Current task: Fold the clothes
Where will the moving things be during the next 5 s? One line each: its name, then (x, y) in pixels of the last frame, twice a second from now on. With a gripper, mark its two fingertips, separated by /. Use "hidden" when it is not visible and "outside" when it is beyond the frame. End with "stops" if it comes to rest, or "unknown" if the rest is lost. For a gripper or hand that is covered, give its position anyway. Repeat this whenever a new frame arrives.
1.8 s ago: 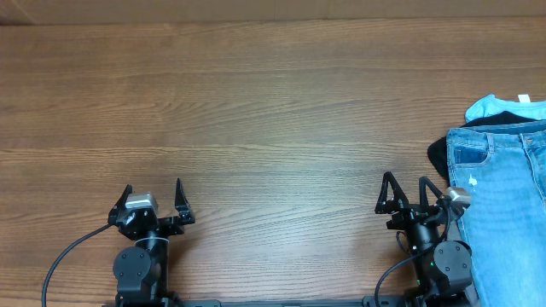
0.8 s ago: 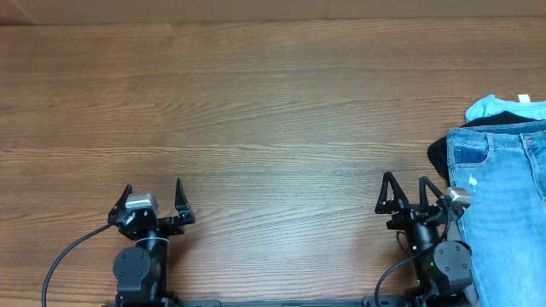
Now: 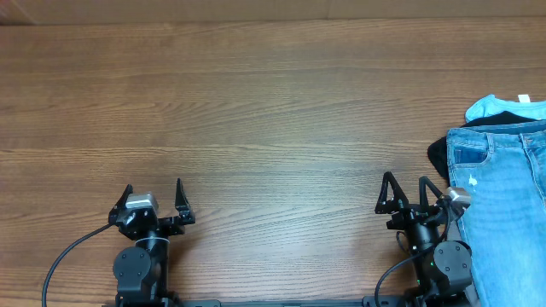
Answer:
robot's left gripper: (131, 186)/(176, 179) (141, 177)/(187, 177) (134, 170)/(186, 175) (133, 143)/(184, 145) (144, 133)/(192, 133) (156, 131)/(202, 131) (158, 135)/(203, 135) stops
robot's right gripper: (387, 174)/(421, 179) (383, 175)/(417, 178) (374, 177)/(413, 175) (378, 130)/(424, 136) (427, 113)/(469, 134) (437, 113)/(468, 138) (443, 137)/(466, 153) (444, 135)/(472, 152) (447, 143)/(476, 157) (461, 152)/(462, 153) (491, 129)/(493, 130)

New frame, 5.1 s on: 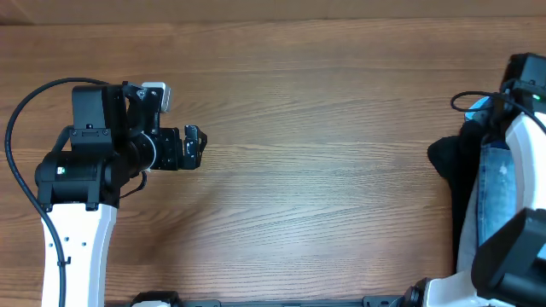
light blue jeans: (519, 221) (520, 222) (521, 223) (520, 223) (524, 219) (535, 200) (431, 141) (320, 209) (321, 209) (321, 209) (326, 211)
robot's left gripper: (158, 136)/(203, 137) (158, 140)/(204, 141) (158, 140)/(204, 141) (158, 138)/(203, 139) (158, 137)/(203, 138) (155, 129)/(201, 130) (101, 87)/(165, 92) (49, 89)/(127, 90) (135, 94)/(185, 93) (177, 117)/(213, 114) (209, 134)/(211, 134)
robot's right gripper: (500, 125)/(502, 126) (514, 139)/(516, 140) (508, 130)/(513, 135) (504, 129)/(507, 131) (516, 123)/(517, 124) outside outside (229, 35)/(266, 28) (395, 1)/(440, 2) (379, 27)/(422, 29) (384, 28)/(432, 31)

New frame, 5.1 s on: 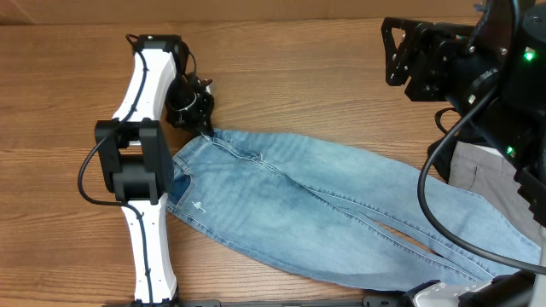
light blue jeans: (327, 211) (235, 160) (202, 155) (202, 155) (202, 155) (202, 155) (202, 155) (202, 155) (201, 155) (186, 193) (168, 207)
robot's left gripper: (207, 132)/(209, 132) (68, 95)/(76, 88) (50, 88)/(67, 74) outside/(32, 46) (6, 130)/(50, 107) (50, 173)/(84, 148) (68, 186)/(95, 165) (87, 176)/(89, 175) (64, 161)/(65, 161) (16, 193)/(35, 179) (6, 176)/(29, 157)
robot's right gripper: (387, 28)/(435, 32) (401, 48)/(451, 54) (395, 52)/(442, 64) (416, 62)/(457, 83) (395, 87)/(430, 105) (384, 88)/(416, 103) (383, 89)/(416, 103) (383, 86)/(416, 101) stops

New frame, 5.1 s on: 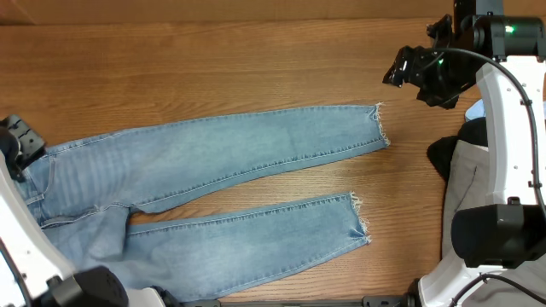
light blue jeans: (165, 210) (165, 210) (163, 208) (163, 199) (162, 188) (162, 186) (162, 186) (166, 184) (177, 181) (242, 171) (242, 171)
robot's left gripper: (21, 164)/(33, 154) (102, 152)/(102, 152) (114, 142)/(114, 142) (112, 101)/(116, 99) (75, 42)/(93, 36) (50, 30)/(82, 23) (40, 32)/(78, 25) (49, 31)/(87, 24) (50, 30)/(90, 24) (56, 51)/(97, 43) (119, 122)/(132, 119)
robot's right gripper: (384, 81)/(417, 95) (384, 83)/(417, 98) (384, 82)/(417, 97) (381, 76)/(416, 91) (371, 109)/(401, 122) (368, 129)/(390, 139) (364, 126)/(376, 131) (363, 131)/(374, 136) (415, 81)/(415, 81) (441, 69)/(457, 86) (443, 66)/(460, 82)

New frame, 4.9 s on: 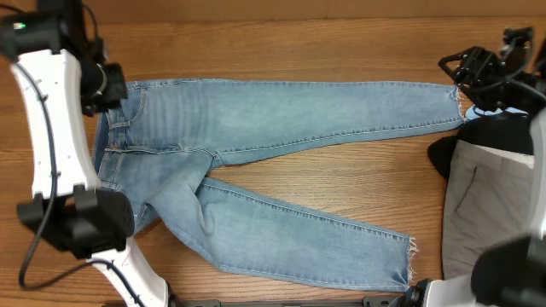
light blue jeans: (242, 171) (242, 171) (208, 171) (195, 171) (196, 169) (200, 159) (209, 152) stops
robot's left gripper: (112, 112)/(122, 109) (142, 148)/(144, 148) (96, 135)/(97, 135) (47, 90)/(52, 87) (48, 56)/(53, 52) (74, 47)/(81, 43) (61, 43)/(74, 35) (1, 94)/(40, 74) (33, 203)/(59, 173) (65, 226)/(80, 199) (75, 237)/(85, 217)
robot's right gripper: (440, 64)/(456, 80) (438, 94)/(457, 113) (425, 128)/(449, 149) (387, 197)/(412, 217) (384, 228)/(404, 249) (409, 177)/(409, 177) (423, 139)/(449, 171) (420, 150)/(448, 182) (418, 154)/(447, 186) stops

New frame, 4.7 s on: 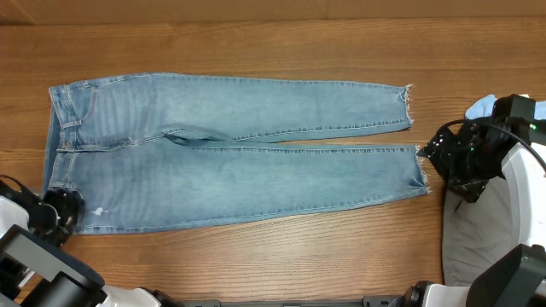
light blue jeans: (209, 152) (209, 151) (210, 151) (209, 153) (209, 154) (212, 155) (229, 155) (237, 153) (221, 148) (217, 147) (216, 145)
robot's left gripper: (70, 234)/(84, 207) (78, 232)/(81, 225) (79, 224)/(79, 224) (70, 214)/(70, 214) (72, 215)/(72, 215) (53, 215)/(53, 214) (33, 226)/(33, 226) (43, 194)/(43, 194) (72, 160)/(72, 160) (67, 156)/(68, 156) (68, 147)/(68, 147)
robot's right gripper: (418, 154)/(447, 186) (418, 155)/(448, 186) (426, 157)/(452, 185) (407, 193)/(422, 215) (409, 196)/(411, 199) (436, 182)/(436, 182) (483, 151)/(483, 151) (460, 105)/(460, 105) (414, 90)/(414, 90) (416, 94)/(416, 94) (411, 91)/(411, 91)

